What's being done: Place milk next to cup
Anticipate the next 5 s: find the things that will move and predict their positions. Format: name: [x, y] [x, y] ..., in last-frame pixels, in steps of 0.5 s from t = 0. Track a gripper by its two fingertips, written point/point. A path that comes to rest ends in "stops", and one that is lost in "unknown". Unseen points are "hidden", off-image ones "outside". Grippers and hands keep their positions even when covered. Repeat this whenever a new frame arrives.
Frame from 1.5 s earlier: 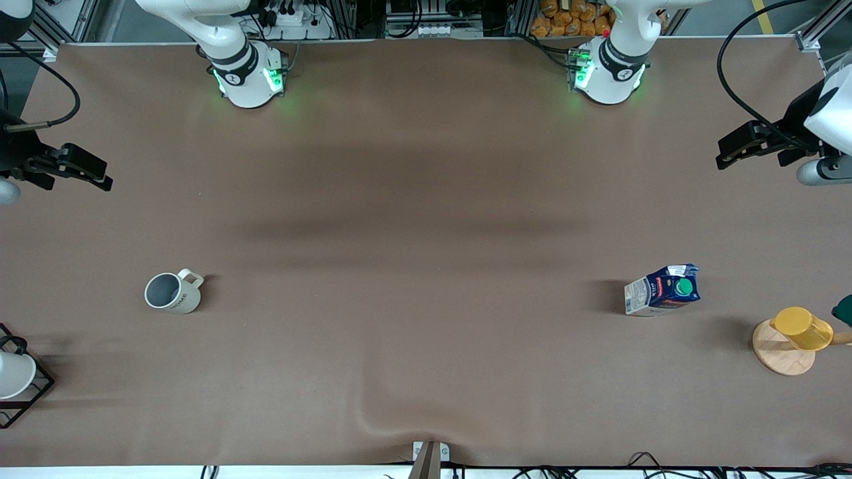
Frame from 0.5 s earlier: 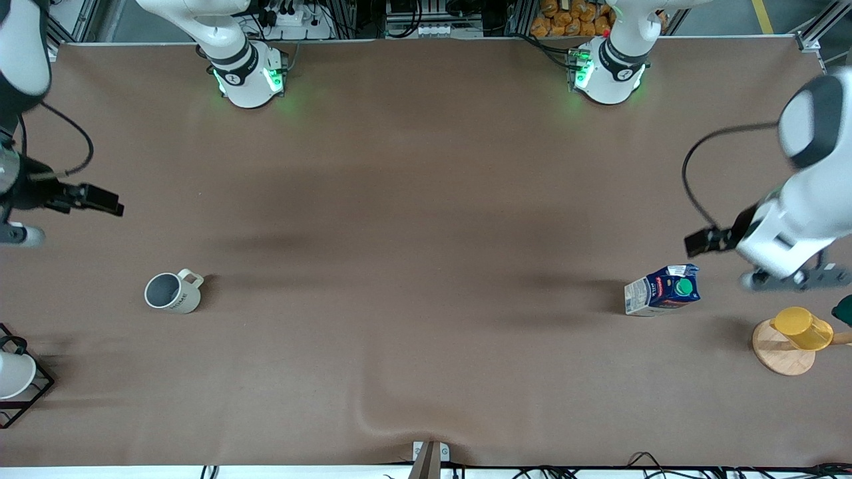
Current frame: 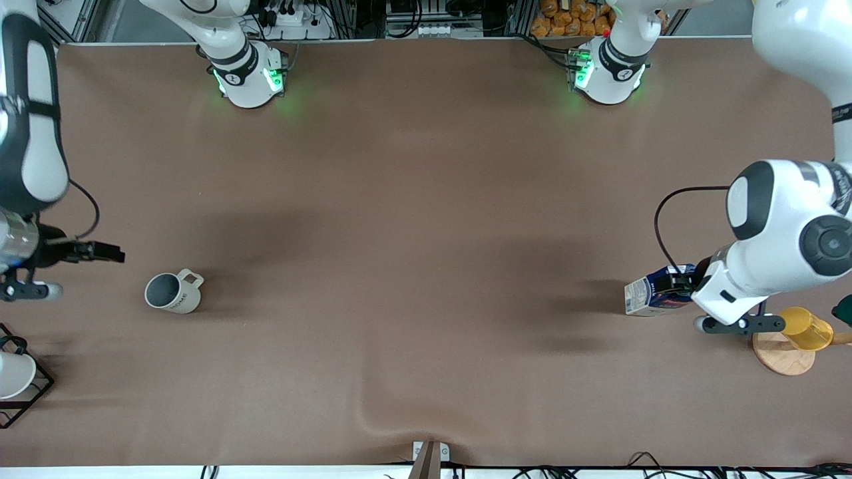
white mug with grey interior: [173, 291] [173, 291] [173, 291] [176, 291] [196, 289] [217, 287] [290, 275] [363, 264] [417, 255] [438, 250] [441, 249]
blue and white milk carton: [662, 290] [662, 290] [662, 290] [661, 289] [654, 279] [646, 270] [629, 259] [619, 252] [613, 251] [602, 248] [581, 240]
robot's left gripper: [663, 292]/[708, 290] [659, 292]/[703, 290] [661, 292]/[703, 289] [668, 292]/[690, 290] [668, 289]/[686, 288] [654, 267]/[672, 267] [629, 247]/[648, 249] [629, 247]/[648, 249] [624, 246]/[643, 248] [613, 243]/[632, 246] [597, 234]/[616, 238]
robot's right gripper: [79, 259]/[121, 258] [119, 279]/[155, 276] [126, 287]/[160, 282] [145, 293]/[162, 290] [163, 292]/[164, 292] [193, 288]/[194, 288] [257, 274]/[259, 274] [343, 254]/[345, 255] [406, 242]/[408, 243] [422, 239]/[423, 240] [417, 234]/[432, 243]

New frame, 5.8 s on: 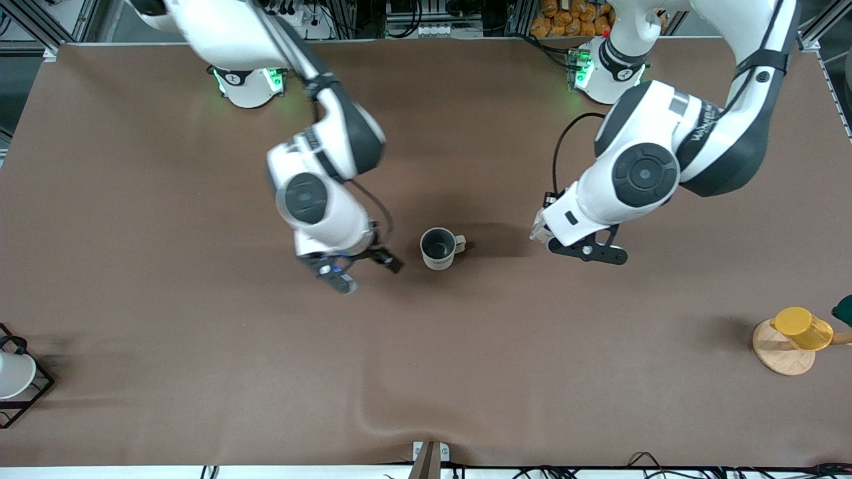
blue and white milk carton: [555, 222] hidden [472, 188] [442, 194] [439, 199] stops
robot's left gripper: [562, 213]/[580, 216] [515, 191]/[533, 192] [473, 180]/[490, 180] [440, 189]/[456, 187] [438, 196]/[454, 195] [435, 203]/[451, 201] [422, 205]/[458, 202] [418, 189]/[461, 186] [534, 215]/[584, 207] [654, 215]/[708, 209] [727, 186]/[785, 185]
robot's right gripper: [361, 242]/[392, 265] [263, 268]/[298, 284] [165, 286]/[202, 289] [91, 260]/[134, 257] [68, 232]/[114, 228] [68, 203]/[114, 202] [68, 202]/[114, 203] stops

